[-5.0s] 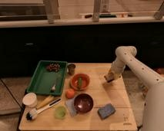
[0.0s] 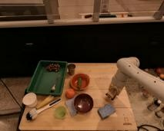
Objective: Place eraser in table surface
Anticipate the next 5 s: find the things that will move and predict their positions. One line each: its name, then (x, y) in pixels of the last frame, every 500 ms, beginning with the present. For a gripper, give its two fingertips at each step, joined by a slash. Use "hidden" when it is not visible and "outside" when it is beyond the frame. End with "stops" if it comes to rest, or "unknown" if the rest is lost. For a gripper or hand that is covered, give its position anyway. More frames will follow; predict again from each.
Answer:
wooden eraser with black felt: (111, 94) (111, 94) (111, 94) (110, 94) (110, 94) (109, 95) (109, 95) (108, 94) stops
robot's right gripper: (114, 94)/(113, 93) (114, 94)/(112, 93) (115, 95)/(111, 93) (114, 95)/(111, 93) (114, 95)/(110, 93) (114, 95)/(109, 92) (114, 96)/(107, 92) (118, 97)/(105, 90) (119, 98)/(104, 89) stops

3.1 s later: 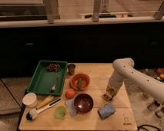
robot's right gripper: (115, 96)/(107, 92) (119, 98)/(104, 89) (119, 98)/(104, 89) stops

